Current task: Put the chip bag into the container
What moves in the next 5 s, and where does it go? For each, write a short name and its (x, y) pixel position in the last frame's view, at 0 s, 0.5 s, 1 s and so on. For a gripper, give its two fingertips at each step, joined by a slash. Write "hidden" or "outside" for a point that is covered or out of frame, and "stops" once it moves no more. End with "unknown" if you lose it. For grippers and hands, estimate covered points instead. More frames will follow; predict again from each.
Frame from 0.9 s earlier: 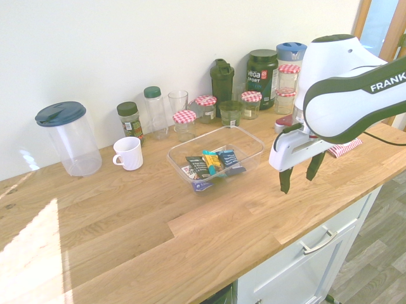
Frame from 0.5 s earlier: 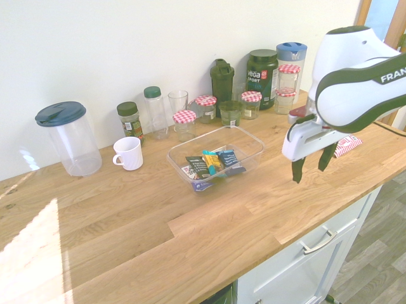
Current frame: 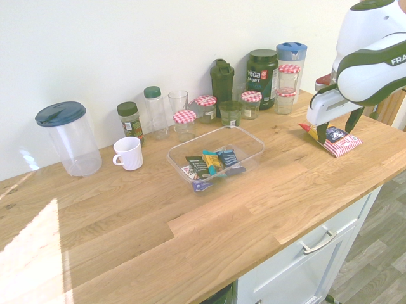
red and white striped chip bag: (331, 137) (331, 137) (331, 137) (332, 137) (333, 137) (333, 136) (319, 122) (284, 115) (243, 130) (224, 148) (228, 155)
robot gripper: (322, 144)/(348, 133) (320, 132)/(345, 121) (313, 134)/(336, 123) (314, 136)/(332, 127) (319, 136)/(329, 131) (322, 133)/(326, 131) (312, 117)/(315, 115) (277, 106)/(280, 104) (233, 121)/(236, 119) (213, 142)/(216, 139) (217, 152)/(220, 150)

